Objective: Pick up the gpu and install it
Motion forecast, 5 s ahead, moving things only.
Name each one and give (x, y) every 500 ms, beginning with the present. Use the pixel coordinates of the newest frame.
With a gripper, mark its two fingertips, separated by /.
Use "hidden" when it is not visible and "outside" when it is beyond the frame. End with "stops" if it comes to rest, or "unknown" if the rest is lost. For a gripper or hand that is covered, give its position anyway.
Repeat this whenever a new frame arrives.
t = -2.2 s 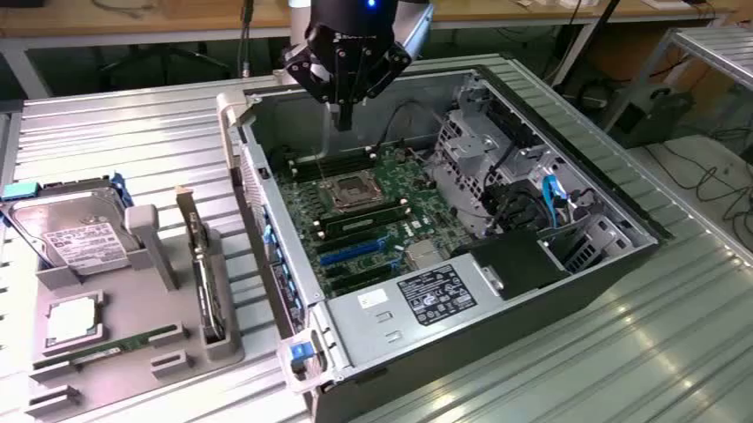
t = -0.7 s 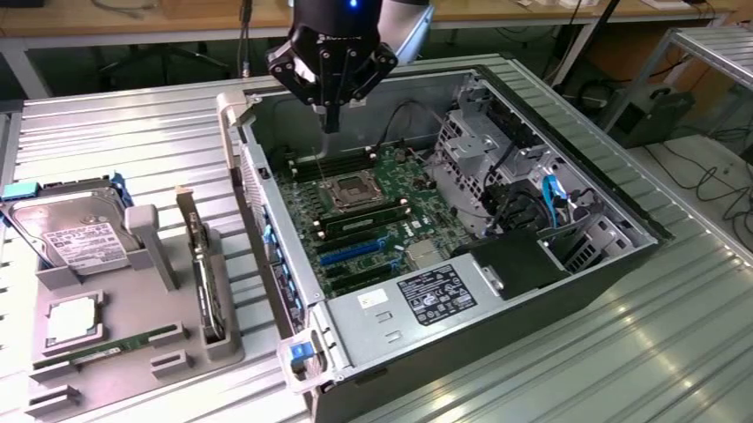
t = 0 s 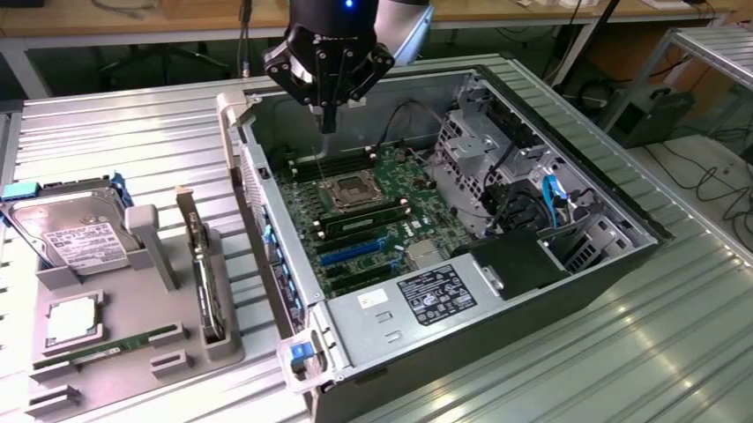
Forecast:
gripper: (326, 126)/(326, 126) (324, 127)/(324, 127) (322, 127)/(321, 127) (320, 127)/(319, 127) (318, 128)/(317, 128) (316, 128)/(316, 128) (314, 128)/(314, 128) stops

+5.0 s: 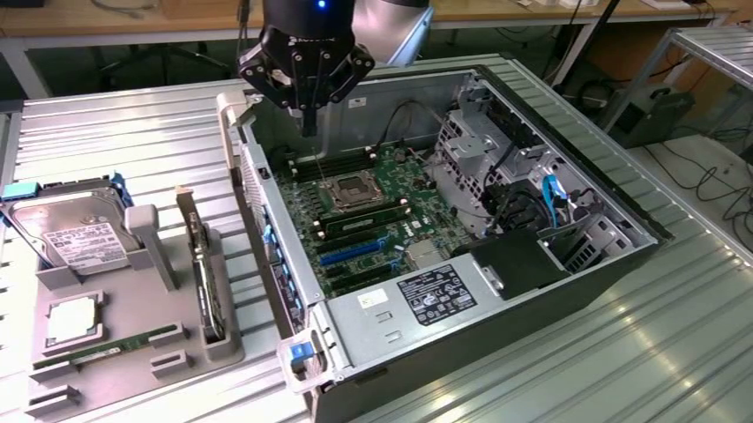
gripper: (308, 129)/(308, 129) (307, 129)/(307, 129) (300, 130)/(300, 130) (297, 131)/(297, 131) (296, 131)/(295, 131) (295, 131)/(294, 131) stops

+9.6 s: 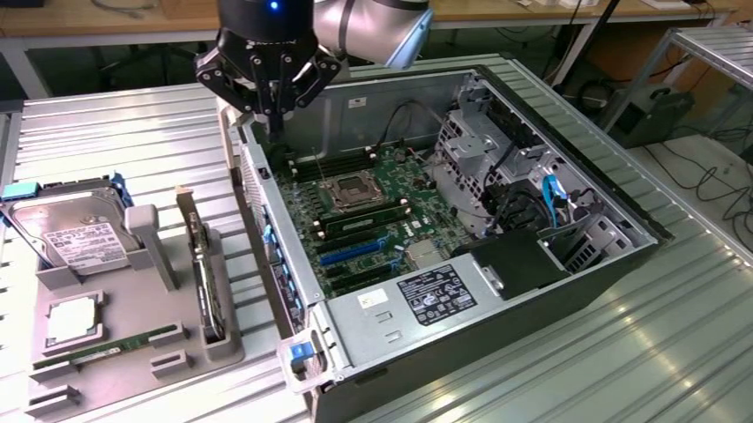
gripper: (277, 134)/(276, 134) (275, 134)/(275, 134) (274, 135)/(273, 135) (273, 135)/(272, 135) (270, 135)/(270, 135) (268, 135)/(268, 136) (266, 136)/(266, 136) stops

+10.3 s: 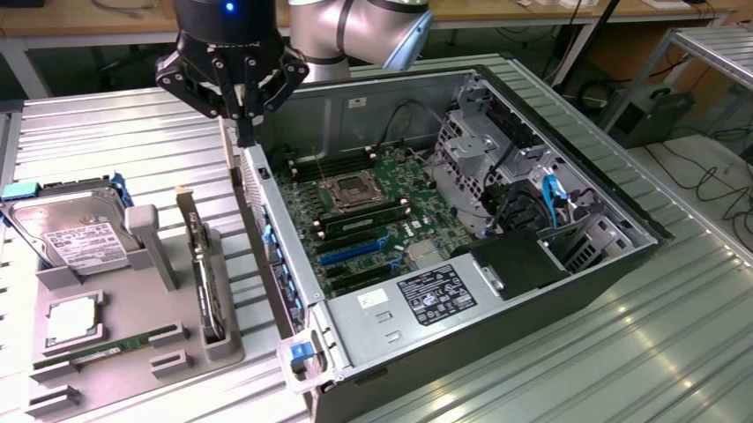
gripper: (248, 139)/(247, 139) (247, 139)/(246, 139) (244, 139)/(243, 139) (242, 140)/(241, 140) (241, 140)/(240, 140) (239, 140)/(239, 140) (237, 140)/(237, 140) (235, 141)/(234, 141) (230, 142)/(230, 142) (227, 142)/(227, 142) (224, 143)/(224, 143)

